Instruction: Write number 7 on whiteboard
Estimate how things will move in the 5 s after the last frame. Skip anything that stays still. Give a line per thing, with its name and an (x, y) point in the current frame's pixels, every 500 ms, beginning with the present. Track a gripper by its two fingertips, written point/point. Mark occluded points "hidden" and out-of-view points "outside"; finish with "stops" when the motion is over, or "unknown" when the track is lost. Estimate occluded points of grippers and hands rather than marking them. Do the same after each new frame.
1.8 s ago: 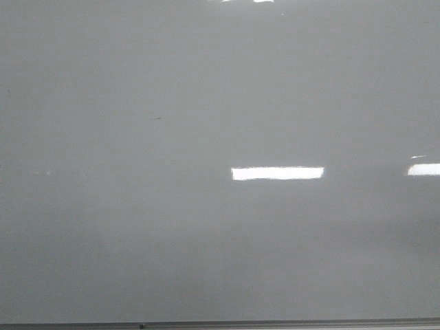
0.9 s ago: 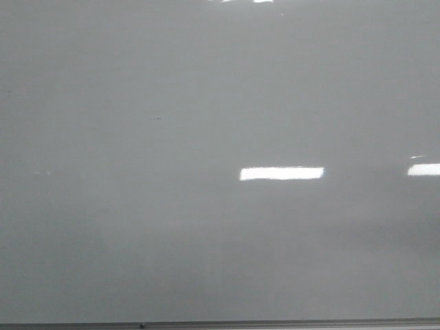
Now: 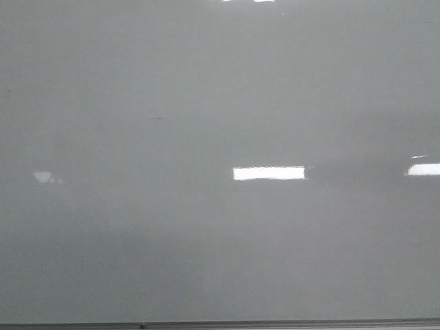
whiteboard marker with black cap and taped red piece: hidden hidden hidden hidden hidden hidden hidden (141, 117) (150, 112) (156, 110) (177, 102)
robot's left gripper: outside outside outside outside outside outside outside (54, 179)/(58, 193) (127, 235)/(125, 266) (147, 208)/(148, 236) (144, 150)/(152, 219)
robot's right gripper: outside outside outside outside outside outside outside outside (242, 94)/(278, 73) (84, 102)/(147, 85) (115, 102)/(138, 94)

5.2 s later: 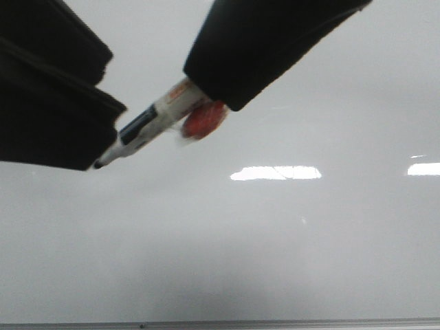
whiteboard marker with black cap and taped red piece: (189, 97) (239, 46) (193, 50) (187, 89) (220, 127) (193, 169) (141, 158) (103, 130) (94, 146) (95, 144) (48, 105)
robot's left gripper: (106, 90)/(119, 178) outside outside outside outside outside outside outside (53, 232)/(51, 293) (52, 244)/(51, 271) outside
robot's right gripper: (158, 86)/(176, 81) (234, 24)/(252, 24) (183, 37)/(201, 38) (161, 83)/(177, 82) (251, 98)/(266, 97) (207, 235)/(221, 228) (112, 150)/(129, 138) (71, 131)/(91, 117) (56, 159)/(75, 138) (45, 150)/(79, 119) outside

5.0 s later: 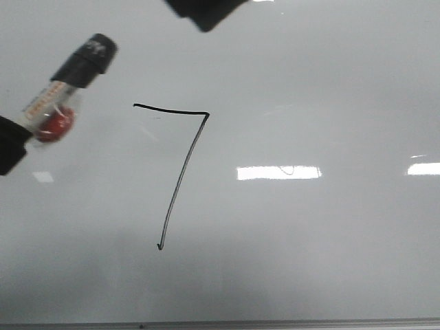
robot's left gripper: outside/(0, 205) outside outside outside outside outside outside outside outside outside outside

